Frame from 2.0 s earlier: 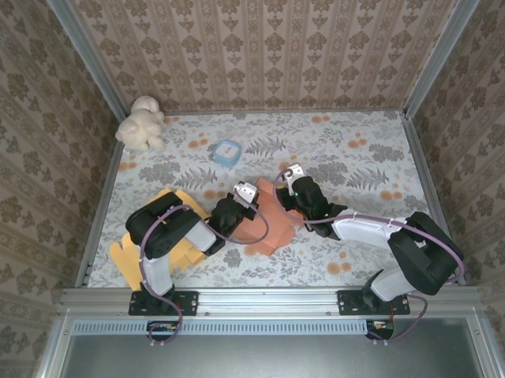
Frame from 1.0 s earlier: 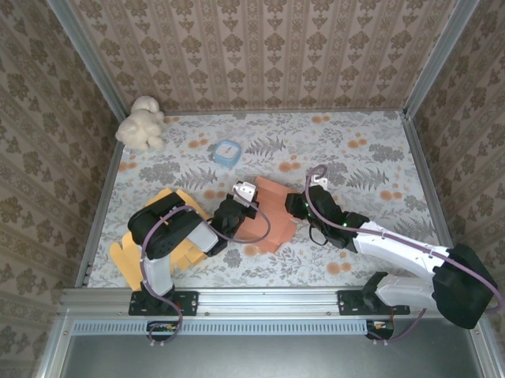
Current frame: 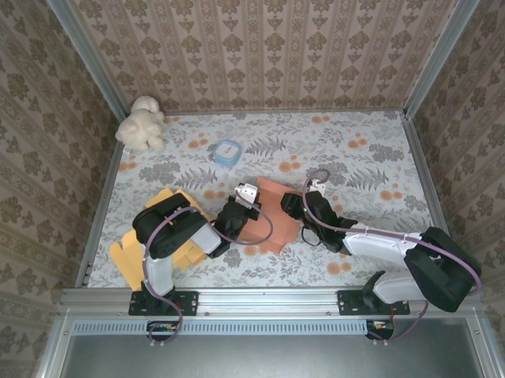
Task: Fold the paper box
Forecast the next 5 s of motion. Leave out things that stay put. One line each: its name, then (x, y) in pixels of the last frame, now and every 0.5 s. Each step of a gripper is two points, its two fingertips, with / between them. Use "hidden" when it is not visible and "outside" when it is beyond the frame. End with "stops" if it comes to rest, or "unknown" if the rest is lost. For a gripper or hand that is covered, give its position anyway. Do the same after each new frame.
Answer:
robot's right gripper: (285, 197)/(295, 200) (292, 204)/(304, 207) (300, 211)/(313, 213) (289, 209)/(300, 211) (280, 209)/(290, 210) (291, 212)/(303, 212) (321, 214)/(335, 215) (320, 216)/(333, 217) (312, 211)/(325, 212) (307, 214)/(320, 213) (301, 214)/(313, 212)

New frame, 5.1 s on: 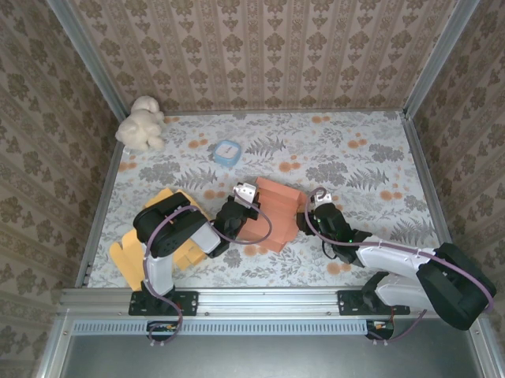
salmon pink paper box: (271, 213) (271, 213) (271, 213) (272, 213) (272, 213) (273, 213) (274, 212) (277, 212) (280, 212) (287, 213) (289, 214)
robot's left gripper: (255, 189)/(255, 189) (255, 189)/(255, 189) (255, 189)/(255, 189) (255, 189)/(255, 189) (255, 189)/(255, 189) (255, 188)/(255, 189) (255, 189)/(255, 189) (257, 190)/(257, 190) (258, 193)/(258, 193) (263, 194)/(263, 195) (264, 195)/(264, 195)
robot's right gripper: (300, 213)/(312, 212) (299, 213)/(309, 211) (293, 214)/(302, 211) (299, 212)/(311, 210) (303, 219)/(316, 216) (293, 211)/(305, 208) (295, 208)/(306, 205) (298, 203)/(303, 202) (306, 198)/(312, 199) (312, 195)/(317, 196) (314, 195)/(320, 197)

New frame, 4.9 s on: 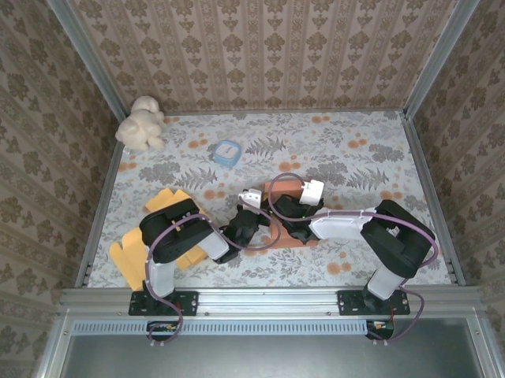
salmon pink paper box: (289, 214) (288, 214) (286, 213) (287, 214) (282, 213) (283, 213) (285, 213) (283, 212) (277, 210) (277, 207) (266, 215)
robot's left gripper: (264, 195)/(264, 195) (264, 195)/(264, 195) (262, 194)/(262, 194) (264, 195)/(264, 195) (261, 192)/(261, 192) (261, 192)/(261, 192) (263, 192)/(263, 192) (262, 191)/(262, 191) (254, 186)/(255, 186) (269, 176)/(269, 176) (269, 188)/(269, 188)
robot's right gripper: (313, 195)/(318, 197) (312, 196)/(321, 199) (310, 195)/(318, 196) (311, 198)/(321, 199) (297, 198)/(311, 198) (302, 197)/(316, 196) (310, 188)/(321, 189) (302, 191)/(315, 190) (312, 191)/(329, 190) (339, 195)/(358, 195) (353, 196)/(371, 198)

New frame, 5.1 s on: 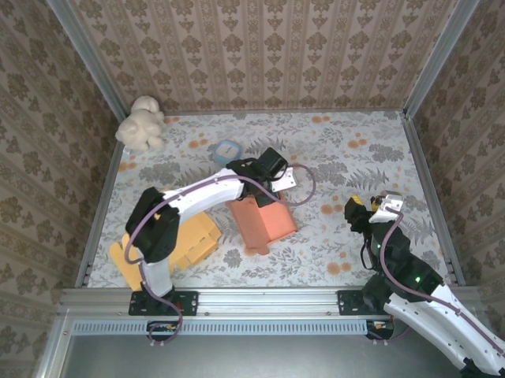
robot's left gripper: (270, 192)/(270, 193) (271, 199)/(272, 201) (273, 195)/(274, 201) (276, 191)/(277, 203) (274, 169)/(282, 185) (243, 160)/(262, 168) (238, 181)/(257, 182) (245, 192)/(257, 194) (248, 191)/(253, 192) (255, 185)/(255, 185) (268, 182)/(269, 182)
robot's right gripper: (354, 196)/(371, 198) (354, 196)/(371, 198) (354, 196)/(371, 199) (353, 196)/(370, 199) (349, 197)/(367, 199) (322, 204)/(341, 201) (310, 210)/(329, 206) (307, 211)/(325, 206) (306, 211)/(325, 206) (306, 211)/(324, 206) (305, 208)/(324, 198)

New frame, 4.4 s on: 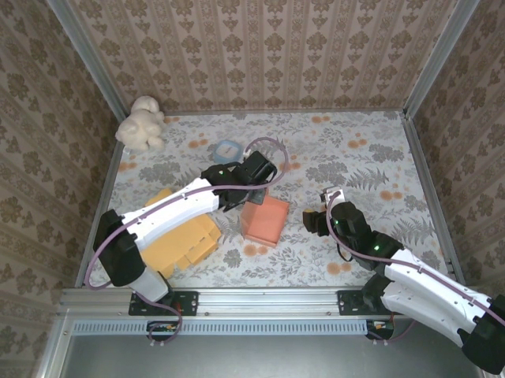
salmon pink paper box: (264, 218) (265, 210) (266, 202) (266, 204) (261, 217) (261, 217) (261, 217) (261, 217) (261, 217) (258, 217) (268, 219)
robot's left gripper: (252, 187)/(252, 188) (270, 184)/(270, 184) (261, 178)/(261, 178) (266, 182)/(266, 182) (275, 196)/(275, 197) (278, 178)/(278, 192) (204, 145)/(223, 147) (217, 168)/(230, 158) (230, 180)/(245, 171) (237, 185)/(252, 177) (245, 196)/(261, 187)
robot's right gripper: (306, 211)/(325, 206) (305, 209)/(324, 201) (298, 205)/(314, 191) (299, 193)/(312, 176) (299, 211)/(309, 195) (298, 213)/(307, 196) (293, 210)/(301, 193) (292, 213)/(299, 195) (286, 216)/(292, 198) (282, 215)/(288, 198) (281, 216)/(286, 200)

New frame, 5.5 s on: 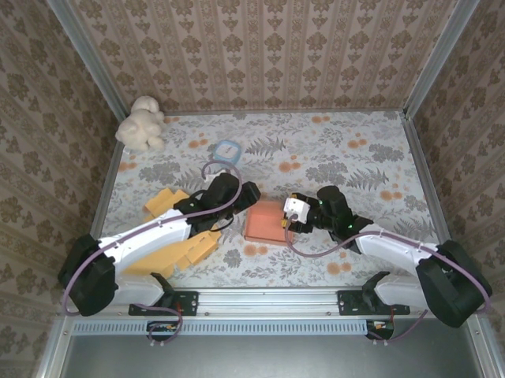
salmon pink paper box: (267, 221) (267, 220) (267, 220) (268, 220) (272, 220) (276, 221) (279, 224) stops
robot's left gripper: (237, 202)/(254, 192) (221, 195)/(239, 183) (225, 195)/(242, 182) (235, 198)/(252, 186) (244, 200)/(260, 188) (250, 204)/(265, 194) (254, 211)/(269, 202) (252, 214)/(266, 206) stops
robot's right gripper: (282, 220)/(287, 202) (288, 213)/(293, 192) (300, 213)/(303, 192) (296, 214)/(298, 195) (288, 214)/(291, 196) (286, 217)/(288, 201) (291, 223)/(292, 208) (298, 230)/(300, 209) (302, 224)/(308, 201) (304, 197)/(322, 193) (300, 205)/(318, 204)

